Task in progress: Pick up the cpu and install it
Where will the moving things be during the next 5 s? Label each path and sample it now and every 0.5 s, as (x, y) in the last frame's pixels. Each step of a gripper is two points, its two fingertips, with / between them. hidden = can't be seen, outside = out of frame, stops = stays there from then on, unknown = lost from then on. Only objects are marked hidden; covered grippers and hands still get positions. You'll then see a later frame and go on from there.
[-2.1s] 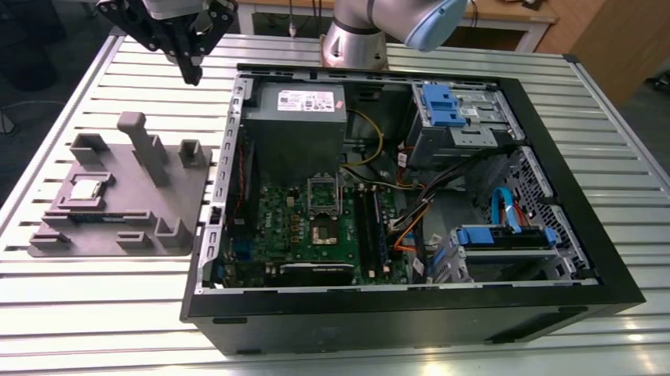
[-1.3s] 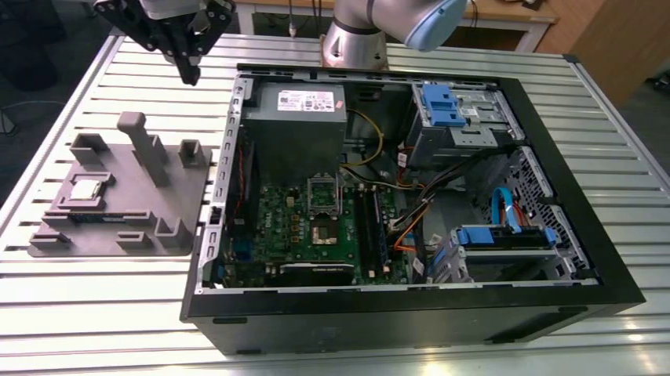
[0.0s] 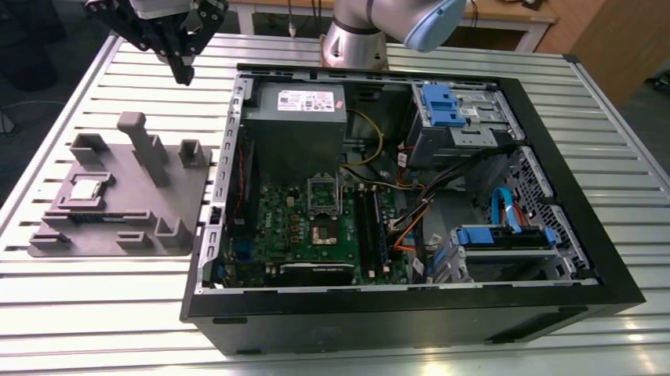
gripper: (190, 79)/(190, 79) (187, 79)/(186, 79) (185, 79)/(185, 79) (184, 79)/(183, 79) (182, 79)/(181, 79) (181, 79)/(180, 79) (180, 79)/(179, 78) (177, 78)/(177, 78) (175, 78)/(174, 78) stops

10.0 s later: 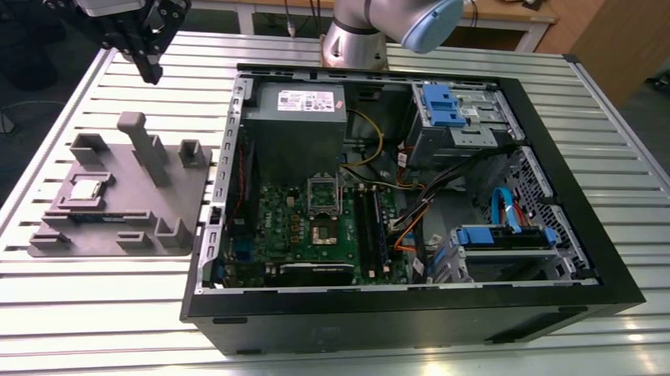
gripper: (159, 78)/(159, 78) (155, 78)/(155, 77) (152, 77)/(152, 77) (151, 77)/(150, 77) (150, 77)/(149, 77) (148, 77)/(148, 77) (146, 77)/(146, 77) (145, 77)/(144, 77) (143, 78)/(143, 77) (139, 77)/(139, 77) (128, 77)/(128, 77)

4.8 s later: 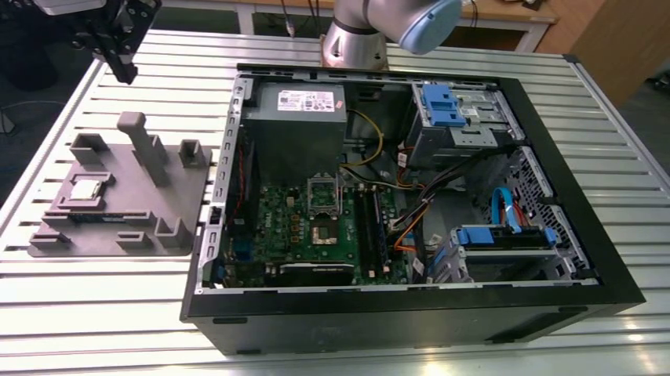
gripper: (134, 77)/(133, 77) (120, 77)/(119, 77) (106, 77)/(105, 77) (98, 77)/(98, 77) (97, 77)/(96, 76) (97, 77)/(96, 76) (96, 77)/(96, 76) (95, 76)/(94, 76) (93, 76)/(93, 76) stops

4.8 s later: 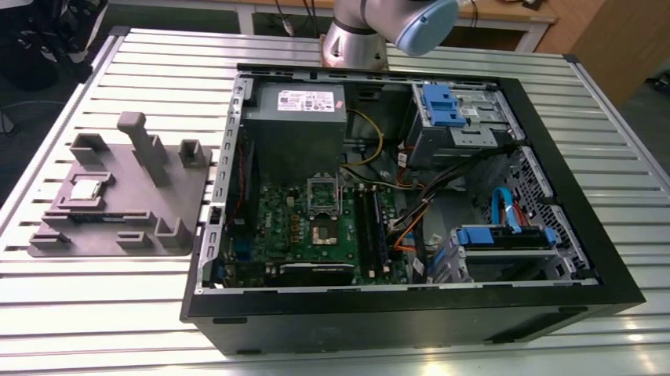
gripper: (90, 76)/(89, 76) (86, 76)/(86, 76) (81, 76)/(81, 76) (74, 76)/(73, 76) (59, 76)/(58, 76) (43, 75)/(42, 75) (28, 75)/(27, 75) (14, 75)/(13, 75) stops

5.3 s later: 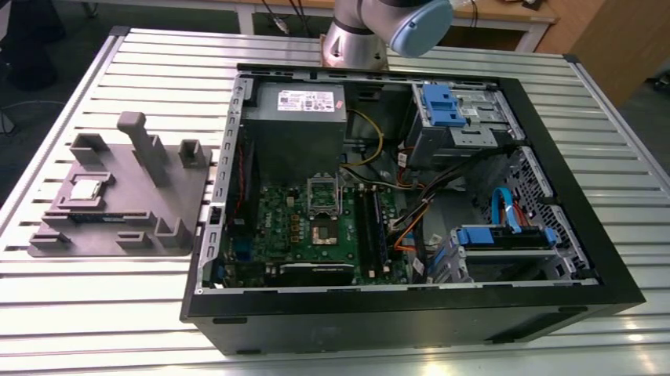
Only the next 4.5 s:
gripper: (11, 75)/(10, 75) (16, 76)/(4, 75) (24, 76)/outside (30, 75)/outside (30, 75)/outside (28, 75)/outside (27, 78)/outside stops

